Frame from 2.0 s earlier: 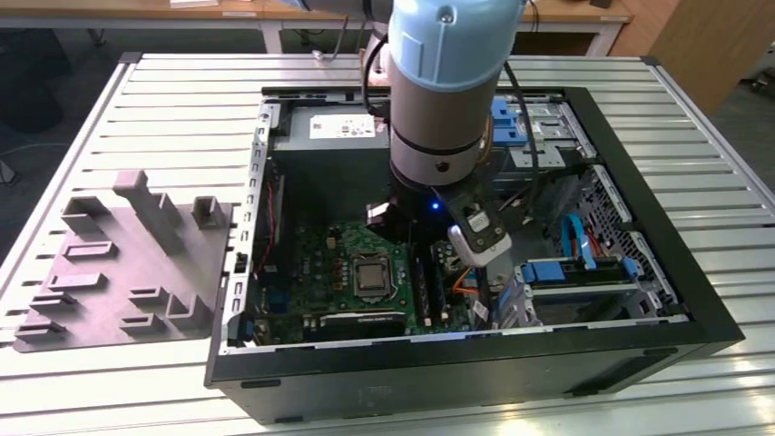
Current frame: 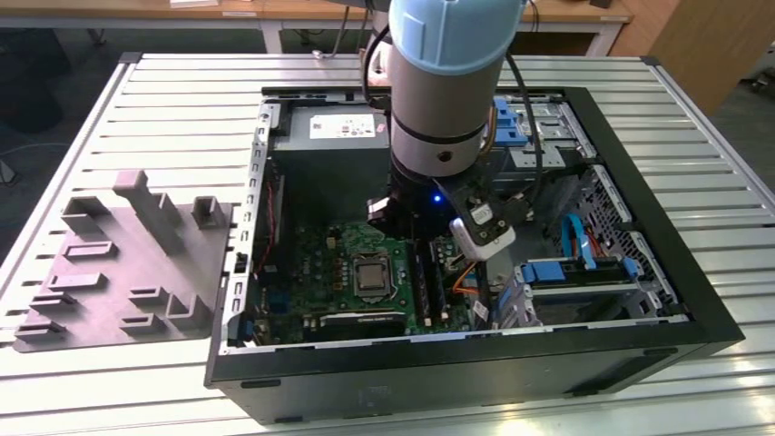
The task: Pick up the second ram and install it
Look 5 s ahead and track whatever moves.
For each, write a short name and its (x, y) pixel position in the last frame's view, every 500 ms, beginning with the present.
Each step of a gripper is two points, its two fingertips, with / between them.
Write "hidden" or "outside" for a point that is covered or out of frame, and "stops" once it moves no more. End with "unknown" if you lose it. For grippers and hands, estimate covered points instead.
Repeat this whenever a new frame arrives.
gripper: (424, 254)/(423, 254) (424, 254)/(423, 254) (424, 253)/(424, 253) (424, 252)/(424, 252) (424, 251)/(423, 251) (423, 248)/(423, 248) (423, 245)/(422, 245) (422, 242)/(422, 242) (422, 239)/(421, 239) stops

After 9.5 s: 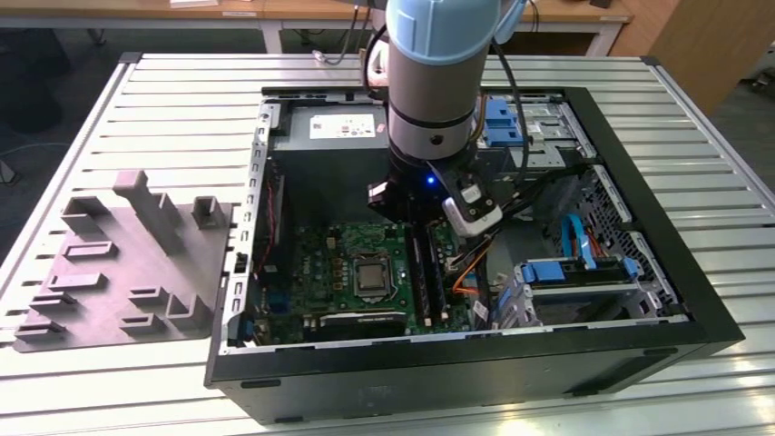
gripper: (420, 237)/(420, 237) (420, 238)/(420, 238) (420, 238)/(420, 238) (420, 238)/(420, 238) (421, 234)/(420, 234) (422, 229)/(421, 229) (422, 229)/(421, 229) (422, 232)/(422, 232) (424, 243)/(424, 243) (426, 257)/(426, 257) (429, 270)/(428, 270)

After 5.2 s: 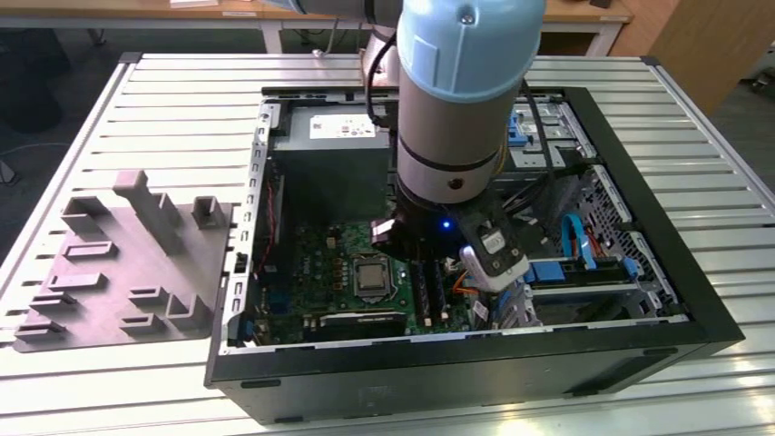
gripper: (429, 274)/(429, 274) (429, 275)/(429, 275) (430, 280)/(430, 280) (431, 283)/(430, 283) (431, 284)/(430, 284) (430, 286)/(430, 286) stops

